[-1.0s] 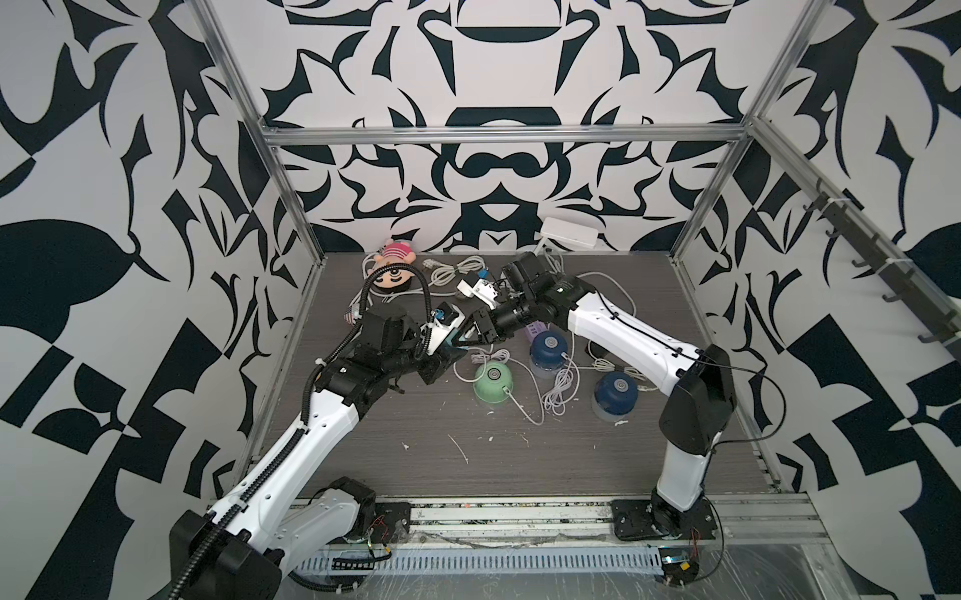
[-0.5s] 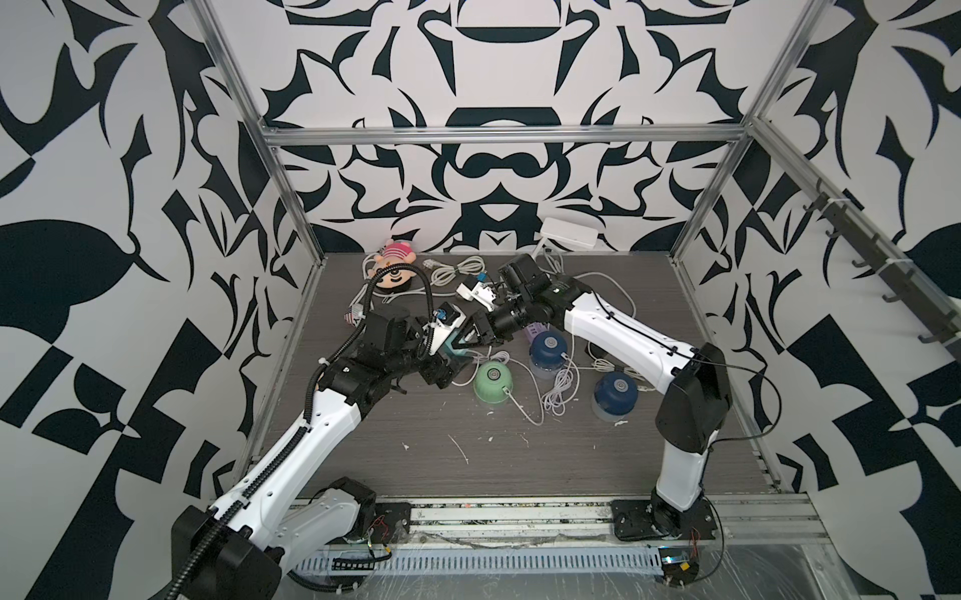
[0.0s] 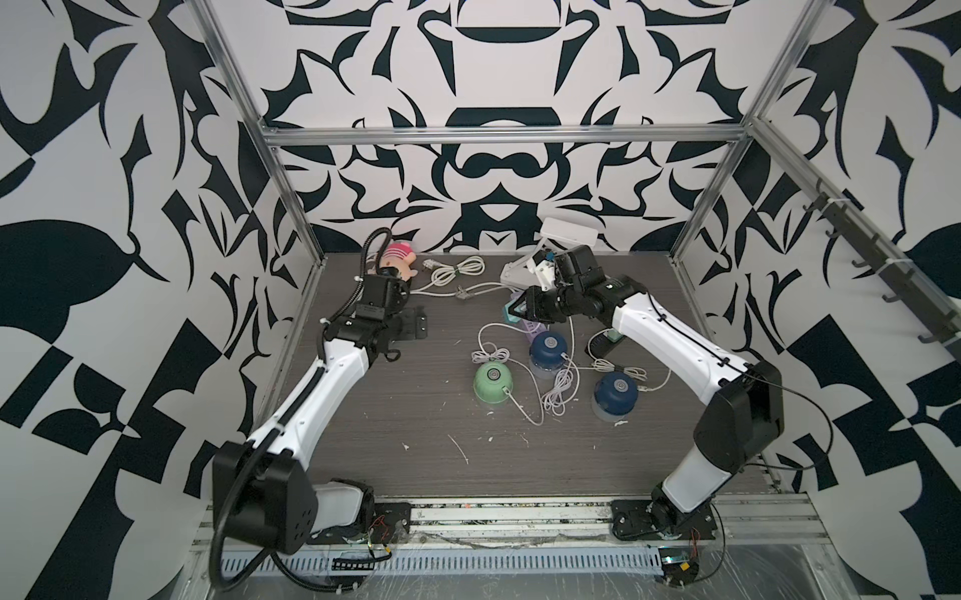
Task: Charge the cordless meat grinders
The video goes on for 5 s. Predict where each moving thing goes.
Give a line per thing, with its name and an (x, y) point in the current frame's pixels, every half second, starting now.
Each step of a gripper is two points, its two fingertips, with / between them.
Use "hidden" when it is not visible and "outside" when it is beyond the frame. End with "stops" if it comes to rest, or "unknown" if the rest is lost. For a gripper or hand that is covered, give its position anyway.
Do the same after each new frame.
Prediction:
orange power strip: hidden (325, 394) (338, 394) (392, 393) (400, 388) (400, 387) (399, 387) (399, 387) (399, 387) (402, 387) (409, 388)
white charging cable: (493, 346) (493, 349) (493, 349) (490, 351) (473, 364) (453, 384) stops
robot's left gripper: (381, 319)/(421, 319) (291, 391)/(319, 359) (320, 400)/(340, 367) (384, 397)/(405, 367) (359, 351)/(386, 322) (336, 359)/(354, 326) (336, 372)/(346, 337) (340, 376)/(348, 344) (347, 373)/(353, 349) (374, 372)/(380, 356) (387, 379)/(393, 365)
robot's right gripper: (509, 312)/(517, 313) (512, 320)/(520, 321) (512, 318)/(519, 319) (507, 316)/(514, 317) (446, 329)/(453, 325) (408, 366)/(415, 360) (404, 373)/(412, 368) stops

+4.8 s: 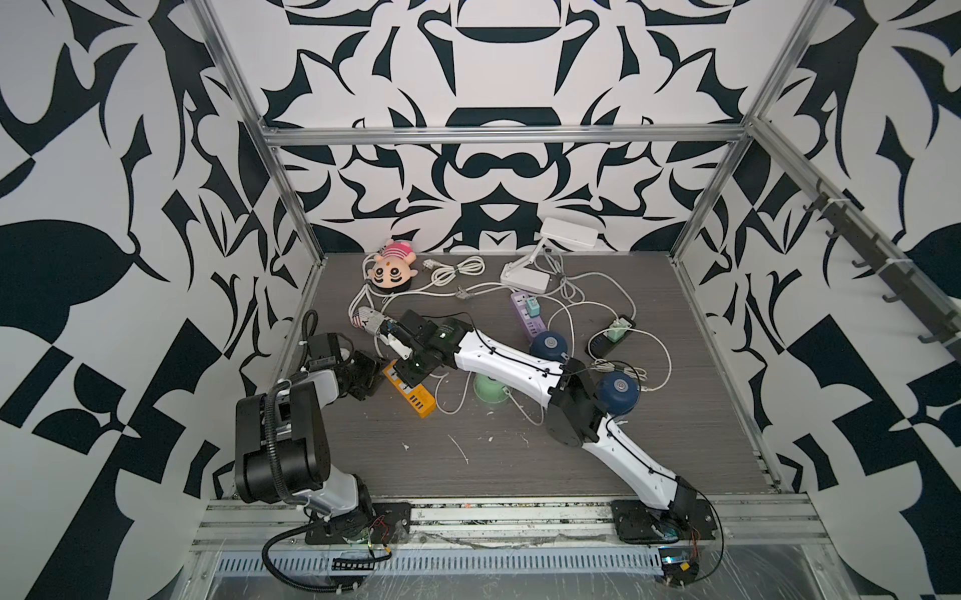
robot's left gripper: (383, 376)/(389, 362) (388, 379)/(394, 365) (388, 379)/(393, 365) (388, 379)/(394, 365) (374, 375)/(379, 360) (358, 372)/(370, 340) (311, 320)/(335, 291) (301, 300)/(331, 276) (305, 351)/(339, 330) (312, 344)/(349, 329) (344, 361)/(378, 350)
robot's right gripper: (403, 378)/(410, 372) (413, 380)/(420, 374) (411, 380)/(418, 373) (410, 382)/(418, 375) (404, 385)/(412, 378) (396, 390)/(425, 367) (445, 306)/(480, 285) (648, 270)/(691, 282) (670, 349)/(708, 366) (626, 337)/(663, 344) (616, 339)/(653, 344)

